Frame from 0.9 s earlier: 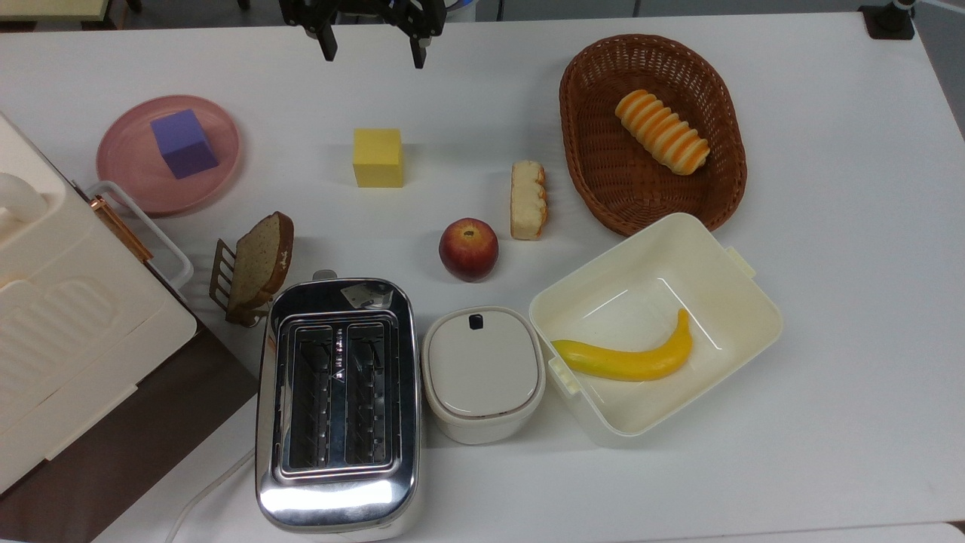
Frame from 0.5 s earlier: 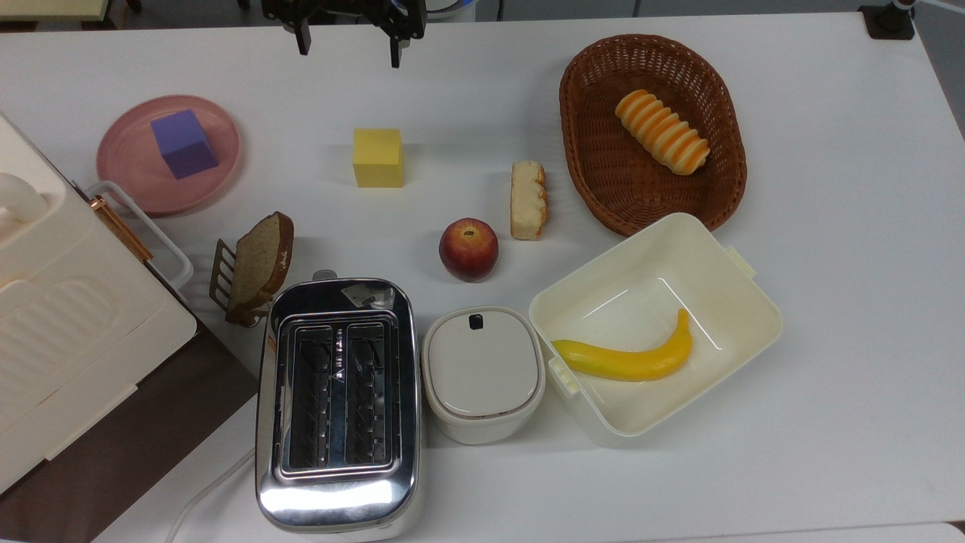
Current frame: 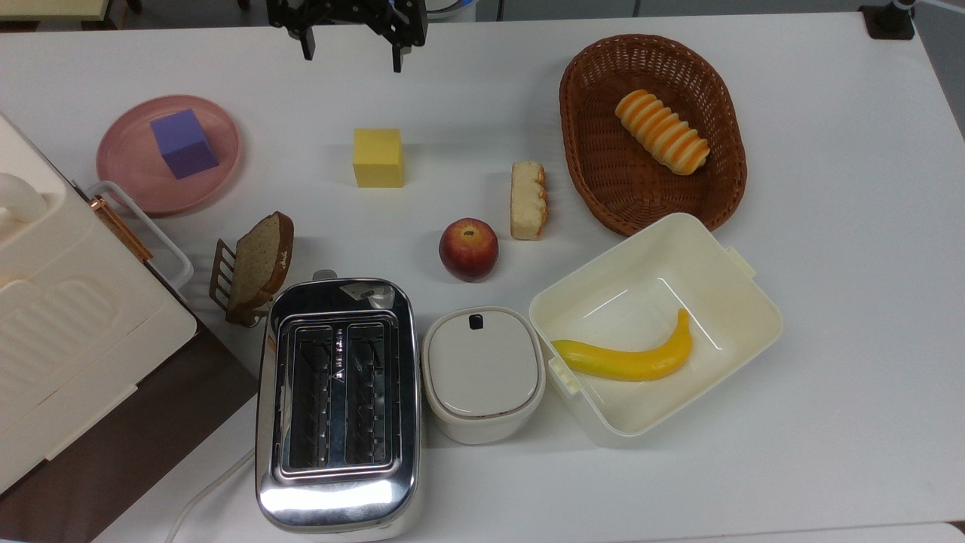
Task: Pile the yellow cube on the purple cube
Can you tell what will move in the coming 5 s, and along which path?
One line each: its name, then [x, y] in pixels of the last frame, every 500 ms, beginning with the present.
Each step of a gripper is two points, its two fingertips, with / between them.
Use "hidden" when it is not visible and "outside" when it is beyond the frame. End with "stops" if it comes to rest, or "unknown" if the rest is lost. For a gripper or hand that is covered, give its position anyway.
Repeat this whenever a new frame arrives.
yellow cube: [378, 157] [378, 157] [378, 157] [378, 157] [378, 157] [378, 157] [378, 157] [376, 157] [354, 155] [294, 143] [229, 132]
gripper: [314, 53]/[394, 64] [312, 79]/[383, 90] [311, 109]/[377, 115] [332, 112]/[397, 114] [362, 131]/[425, 133] [358, 139]/[420, 142] [346, 139]/[408, 143] [338, 146]/[399, 150] [347, 153]/[387, 155] [297, 138]/[339, 150] [209, 117]/[247, 138]

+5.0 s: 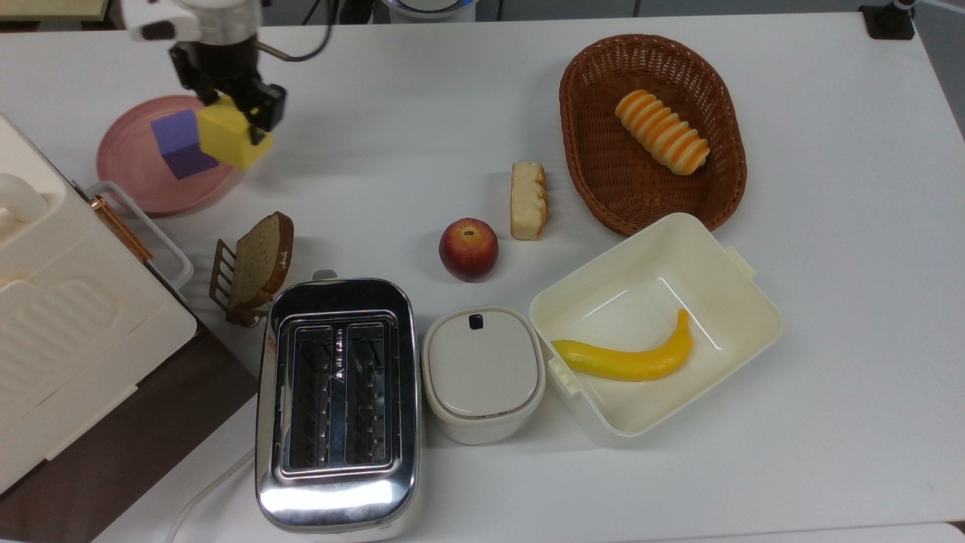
yellow cube: [234, 133] [171, 114] [176, 90] [174, 98] [166, 106] stops
gripper: [214, 118]/[252, 138] [152, 97]/[186, 121] [162, 73]/[198, 95] [166, 86]/[201, 108] [152, 88]/[185, 111] [152, 94]/[184, 117] [145, 89]/[192, 121] [142, 88]/[192, 122] [134, 64]/[186, 102] [274, 55]/[351, 83] [393, 57]/[474, 72]

